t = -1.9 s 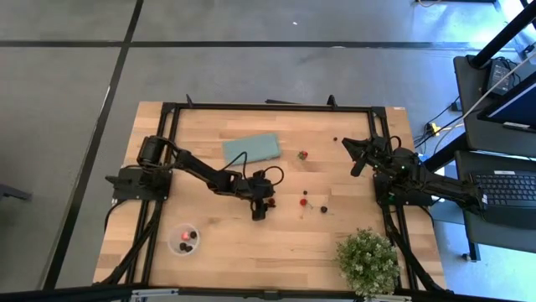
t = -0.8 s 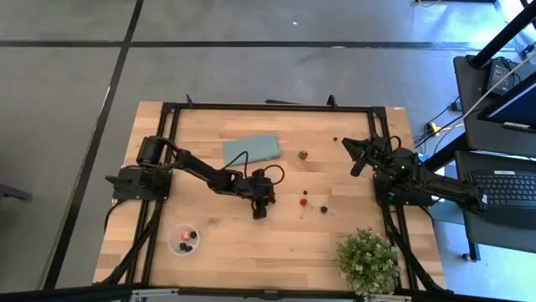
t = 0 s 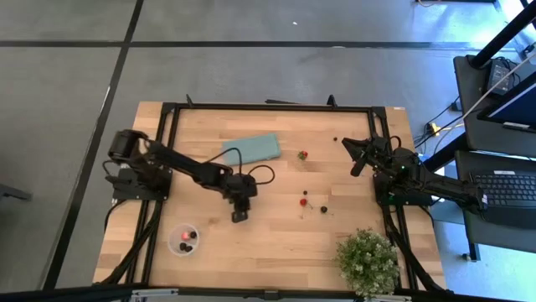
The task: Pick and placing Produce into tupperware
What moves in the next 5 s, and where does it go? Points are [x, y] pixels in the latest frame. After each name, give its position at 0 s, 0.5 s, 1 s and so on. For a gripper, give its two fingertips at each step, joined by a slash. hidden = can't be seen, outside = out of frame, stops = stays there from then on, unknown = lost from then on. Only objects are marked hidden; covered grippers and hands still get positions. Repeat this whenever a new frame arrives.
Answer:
robot's left gripper: [250, 206]/[250, 208] [210, 237]/[211, 238] [181, 232]/[183, 235] [184, 228]/[188, 233] [195, 224]/[197, 230] [235, 174]/[237, 181] [273, 172]/[273, 178] [291, 181]/[291, 194] [299, 179]/[300, 194] [308, 193]/[306, 208] [308, 193]/[306, 206]

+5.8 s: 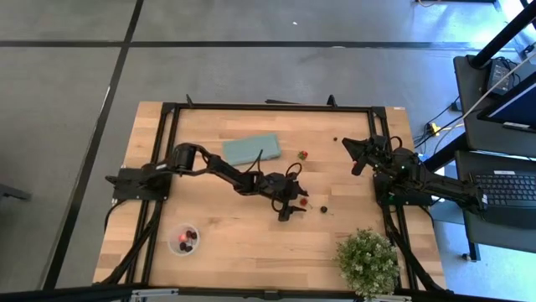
bright red cherry: [303, 202] [303, 202] [304, 202] [300, 204] hidden hidden hidden hidden hidden [188, 242] [188, 242]
robot's left gripper: [309, 197]/[307, 210] [310, 200]/[308, 211] [308, 201]/[308, 208] [307, 202]/[307, 207] [274, 196]/[273, 202] [208, 198]/[209, 204] [187, 223]/[189, 230] [184, 235]/[188, 241] [188, 238]/[190, 242] [232, 189]/[233, 191] [276, 177]/[276, 180]

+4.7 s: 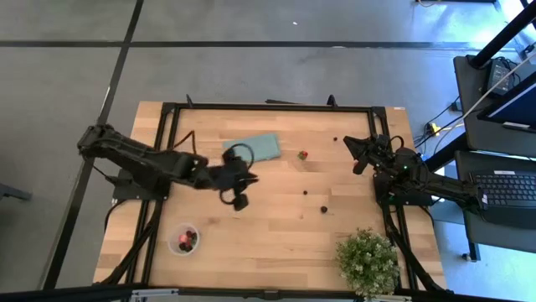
robot's left gripper: [257, 177]/[258, 179] [287, 177]/[287, 183] [297, 177]/[298, 187] [304, 173]/[305, 183] [310, 178]/[310, 185] [308, 185]/[309, 189] [308, 186]/[308, 196] [308, 185]/[308, 196] [312, 186]/[312, 197] [309, 188]/[309, 198] [307, 190]/[308, 199]

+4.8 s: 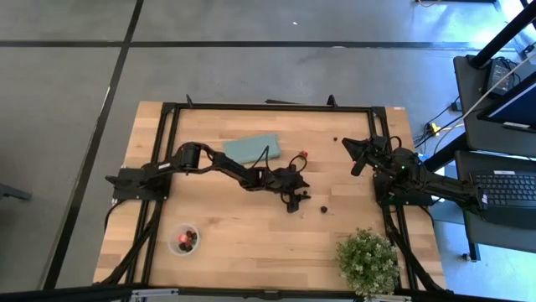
small blueberry: [305, 192] [305, 192] [305, 192] [305, 192] hidden hidden hidden hidden hidden [193, 242] [193, 242]
robot's left gripper: [308, 189]/[309, 199] [306, 193]/[306, 200] [304, 194]/[304, 202] [304, 195]/[304, 199] [302, 194]/[302, 196] [253, 179]/[253, 181] [191, 209]/[191, 211] [187, 233]/[188, 235] [183, 234]/[186, 238] [194, 230]/[196, 235] [248, 187]/[249, 197]

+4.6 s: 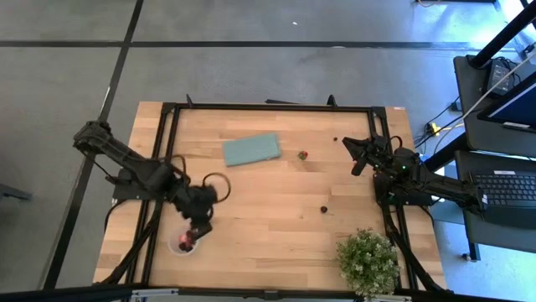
robot's left gripper: [205, 221]/[207, 226] [266, 178]/[266, 191] [314, 179]/[311, 194] [330, 193]/[327, 206] [325, 201]/[323, 214] [326, 200]/[325, 212] [332, 204]/[331, 216] [329, 205]/[329, 216] [326, 207]/[326, 212] [321, 204]/[321, 209] [266, 186]/[266, 191]

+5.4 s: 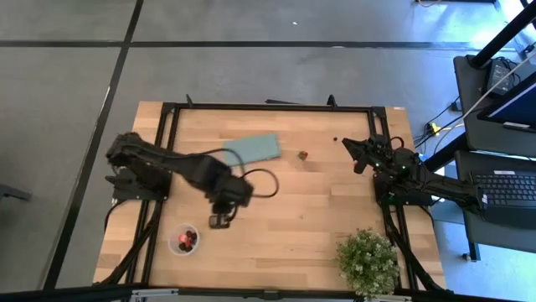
robot's left gripper: [227, 200]/[227, 207] [191, 222]/[191, 229] [184, 234]/[186, 241] [184, 232]/[186, 242] [199, 207]/[201, 218] [196, 145]/[199, 157] [195, 135]/[196, 147] [209, 136]/[213, 144] [206, 143]/[208, 149] [207, 148]/[208, 153] [205, 145]/[206, 148]

